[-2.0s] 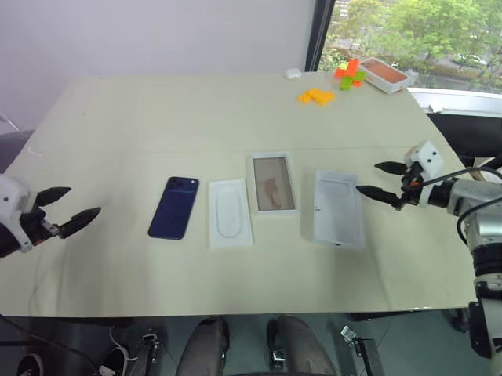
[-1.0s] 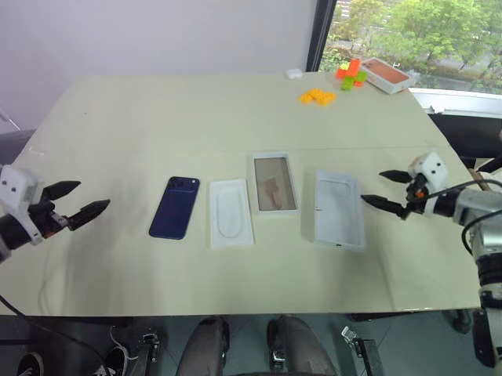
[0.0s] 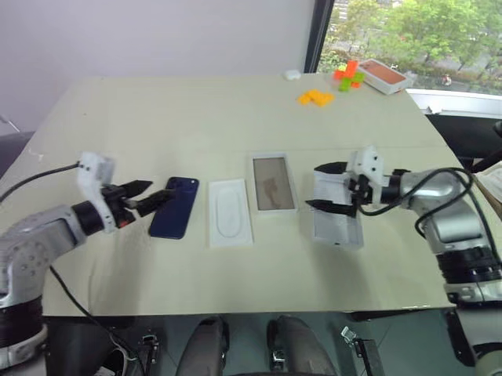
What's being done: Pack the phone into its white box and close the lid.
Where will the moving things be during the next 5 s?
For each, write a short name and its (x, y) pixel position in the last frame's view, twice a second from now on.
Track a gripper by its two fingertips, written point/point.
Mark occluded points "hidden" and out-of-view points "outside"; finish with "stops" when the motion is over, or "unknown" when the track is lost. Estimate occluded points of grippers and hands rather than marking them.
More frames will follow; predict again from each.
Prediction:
white insert tray: (230, 213) (230, 213) (230, 213) (234, 213) (227, 175) (256, 174) (272, 176) (275, 179) stops
left gripper: (153, 183)/(177, 193) (198, 207)/(222, 209) (213, 213)/(229, 206) (220, 215)/(224, 211) (212, 180)/(214, 176) (241, 176)/(243, 173) (259, 176)/(261, 173) (265, 174)/(270, 171) (271, 166)/(284, 161) (218, 137)/(242, 150) (187, 144)/(209, 161)
right gripper: (314, 168)/(305, 202) (298, 176)/(292, 209) (299, 175)/(292, 208) (298, 174)/(290, 206) (300, 176)/(292, 208) (307, 169)/(297, 199) (311, 165)/(299, 195) (310, 165)/(298, 195) (307, 165)/(295, 194) (302, 159)/(289, 188) (271, 178)/(277, 182)

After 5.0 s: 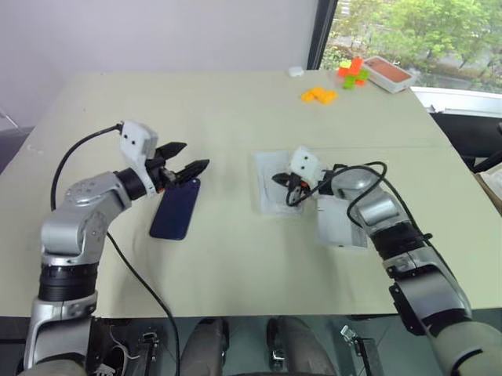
dark blue phone: (173, 208) (173, 208) (173, 208) (173, 208) (173, 208) (173, 208) (173, 208) (173, 208) (173, 208) (188, 209) (194, 210)
left gripper: (187, 144)/(209, 161) (186, 144)/(209, 161) (184, 152)/(206, 171) (182, 158)/(203, 178) (155, 179)/(174, 186) (146, 196)/(157, 190) (147, 195)/(158, 187) (148, 196)/(160, 187) (155, 209)/(166, 200) (170, 212)/(180, 201) (177, 213)/(187, 202)
right gripper: (271, 178)/(277, 182) (269, 184)/(274, 188) (274, 186)/(271, 205) (268, 187)/(262, 216) (241, 168)/(233, 189) (224, 175)/(224, 178) (222, 178)/(222, 181) (216, 186)/(216, 190) (207, 197)/(208, 201) (206, 203)/(206, 208) (210, 203)/(210, 208)

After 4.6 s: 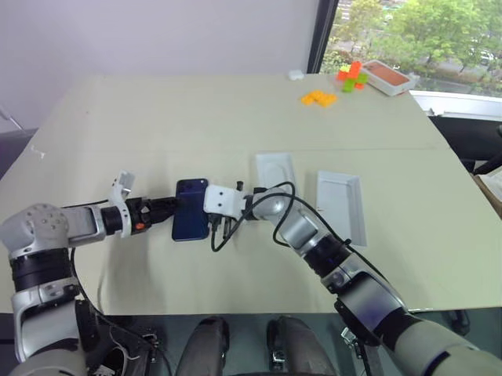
dark blue phone: (191, 209) (195, 210) (198, 210) (200, 208) (203, 205) (199, 206) (193, 210) (191, 211) (190, 211) (190, 207) (189, 201)
left gripper: (173, 212)/(183, 201) (178, 213)/(188, 202) (181, 213)/(193, 202) (183, 212)/(195, 200) (191, 210)/(201, 197) (206, 215)/(215, 202) (203, 216)/(213, 204) (202, 215)/(210, 205) (200, 213)/(207, 206) (197, 212)/(202, 206) (194, 210)/(198, 205)
right gripper: (207, 203)/(208, 208) (210, 203)/(211, 208) (213, 203)/(214, 207) (215, 201)/(216, 206) (217, 200)/(218, 205) (214, 202)/(215, 207) (210, 204)/(211, 208) (210, 204)/(211, 209) (209, 204)/(210, 209) (211, 199)/(210, 205) (213, 191)/(211, 198)

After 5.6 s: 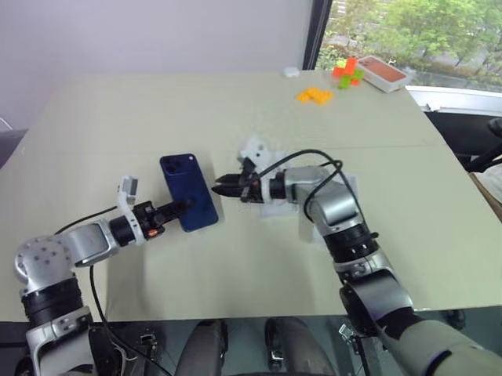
dark blue phone: (189, 193) (199, 183) (200, 183) (203, 182) (206, 184) (206, 181) (209, 173) (225, 184) (241, 197) (247, 199) (249, 202)
white insert tray: (274, 182) (274, 182) (274, 182) (274, 182) (275, 182) (266, 189) (251, 198) (251, 202) stops
white box base with brown interior: (274, 184) (274, 184) (274, 184) (274, 184) (275, 183) (266, 191) (251, 200) (251, 204) stops
left gripper: (191, 208)/(193, 203) (201, 199)/(203, 194) (202, 198)/(204, 193) (204, 197)/(207, 193) (207, 199)/(209, 194) (208, 197)/(210, 192) (211, 188)/(214, 184) (225, 199)/(227, 195) (238, 210)/(241, 206) (241, 210)/(249, 204) (236, 210)/(253, 202)
right gripper: (215, 181)/(211, 189) (250, 179)/(241, 206) (264, 188)/(258, 218) (269, 194)/(264, 219) (271, 202)/(270, 213) (261, 211)/(259, 223) (245, 218)/(241, 234) (256, 196)/(249, 223) (278, 178)/(270, 203) stops

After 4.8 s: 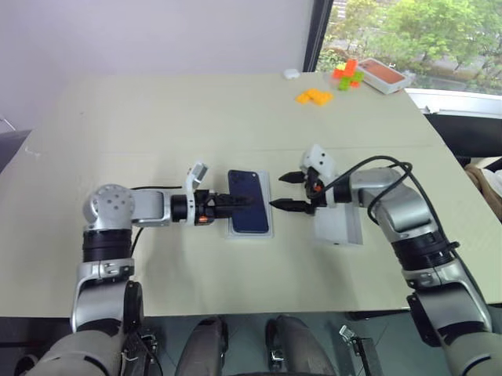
left gripper: (238, 211)/(254, 201) (235, 210)/(252, 203) (228, 207)/(244, 201) (213, 191)/(230, 192) (203, 174)/(223, 187) (208, 178)/(225, 196) (209, 180)/(225, 198) (209, 180)/(226, 198) (211, 180)/(228, 198) stops
right gripper: (278, 179)/(269, 203) (275, 179)/(266, 204) (272, 180)/(263, 204) (275, 170)/(263, 193) (288, 161)/(272, 180) (305, 170)/(286, 186) (321, 181)/(300, 192) (321, 187)/(298, 196) (319, 193)/(297, 201) (315, 201)/(296, 208) (311, 202)/(296, 208)

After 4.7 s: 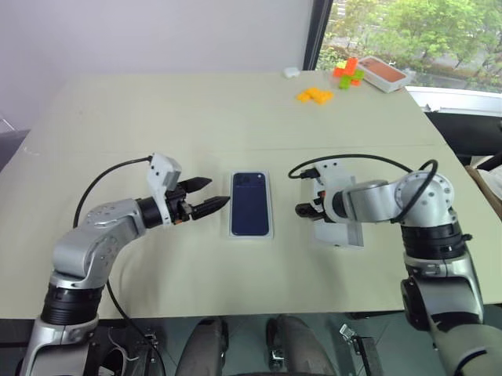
white box lid: (339, 209) (337, 208) (335, 206) (333, 201) (312, 182) (270, 157) (242, 154) (225, 167) (220, 181) (225, 186) (227, 187)
left gripper: (213, 180)/(231, 197) (213, 181)/(231, 198) (213, 181)/(231, 198) (212, 182)/(231, 198) (211, 179)/(230, 195) (199, 167)/(219, 181) (190, 161)/(210, 174) (183, 161)/(203, 173) (178, 163)/(199, 174) (175, 165)/(195, 175) (191, 170)/(205, 176)
right gripper: (314, 201)/(295, 208) (310, 203)/(297, 208) (306, 204)/(299, 208) (303, 201)/(296, 203) (288, 181)/(282, 176) (256, 154)/(253, 150) (234, 147)/(231, 144) (220, 154)/(217, 150) (219, 163)/(215, 159) (225, 165)/(222, 161) (230, 168)/(226, 164)

